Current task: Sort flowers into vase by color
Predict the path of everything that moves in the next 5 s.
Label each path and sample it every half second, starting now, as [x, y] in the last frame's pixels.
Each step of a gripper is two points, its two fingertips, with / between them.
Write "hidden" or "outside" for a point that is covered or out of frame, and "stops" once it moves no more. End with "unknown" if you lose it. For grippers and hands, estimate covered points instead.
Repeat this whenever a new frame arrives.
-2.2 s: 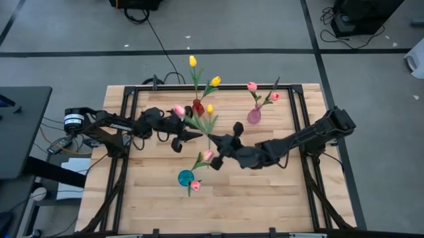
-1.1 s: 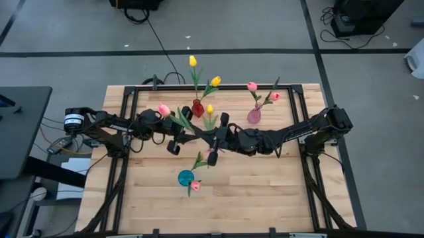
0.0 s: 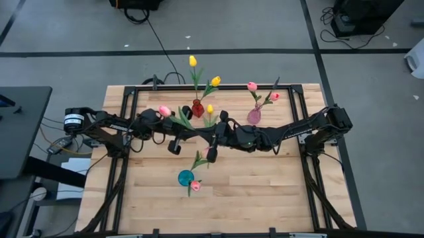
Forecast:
pink tulip: [181, 121] [178, 115] [170, 118] [168, 138] [172, 152] [178, 158] stops
yellow tulip: [210, 128] [210, 128] [210, 128] [210, 128] [210, 128] [210, 128] [210, 128] [210, 128] [208, 127] [206, 132] [201, 133]
red glass vase: [197, 108] [197, 108] [197, 108] [197, 108] [197, 108] [197, 108] [197, 108] [197, 108] [196, 109] [189, 110] [187, 112]
yellow tulip: [195, 78] [195, 78] [195, 78] [195, 78] [195, 78] [195, 78] [195, 78] [195, 78] [196, 79] [197, 83] [199, 94]
yellow tulip: [209, 91] [209, 91] [209, 91] [209, 91] [209, 91] [209, 91] [209, 91] [209, 91] [206, 93] [194, 102] [185, 107]
robot's left gripper: [201, 133]/[201, 133] [190, 131]/[190, 131] [181, 132]/[181, 132] [175, 152]/[175, 152] [178, 167]/[178, 167] [183, 165]/[179, 172] [176, 153]/[173, 162] [175, 149]/[173, 157] [175, 147]/[174, 155] stops
robot's right gripper: [195, 131]/[196, 130] [214, 135]/[215, 132] [229, 138]/[230, 137] [240, 139]/[240, 139] [239, 142]/[239, 142] [235, 144]/[236, 144] [215, 155]/[216, 154] [204, 157]/[208, 152] [212, 153]/[213, 152] [221, 155]/[221, 155] [226, 155]/[227, 155]

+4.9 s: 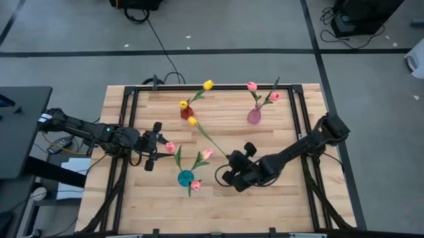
yellow tulip: [206, 135] [182, 124] [167, 112] [162, 107] [161, 109] [159, 113] [154, 114] [146, 99] [155, 93] [163, 88] [172, 83]
robot's left gripper: [175, 146]/[174, 155] [176, 137]/[176, 146] [179, 125]/[179, 134] [177, 118]/[178, 126] [178, 119]/[177, 125] [175, 118]/[175, 124] [176, 121]/[176, 122] [164, 108]/[164, 108] [172, 111]/[172, 111] [174, 94]/[174, 95] [178, 90]/[178, 90]
robot's right gripper: [227, 157]/[227, 157] [214, 147]/[214, 147] [197, 138]/[197, 138] [195, 133]/[195, 133] [195, 135]/[195, 135] [195, 135]/[195, 135] [195, 137]/[197, 133] [220, 150]/[223, 143] [234, 153]/[237, 147] [240, 134]/[242, 129] [242, 123]/[244, 118]

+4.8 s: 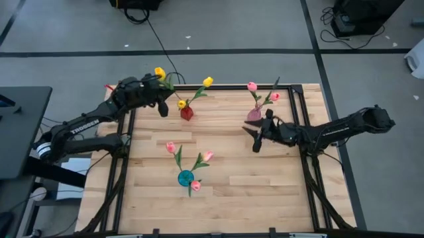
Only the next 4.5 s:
yellow tulip: [168, 84] [175, 85] [182, 93] [187, 102] stops
robot's left gripper: [175, 89]/[175, 90] [180, 91]/[180, 91] [181, 94]/[183, 98] [166, 95]/[169, 100] [154, 97]/[156, 102] [151, 108]/[151, 110] [159, 117]/[159, 118] stops
robot's right gripper: [242, 128]/[244, 123] [243, 120]/[244, 114] [244, 115]/[246, 110] [257, 116]/[258, 111] [264, 123]/[264, 118] [271, 123]/[270, 118] stops

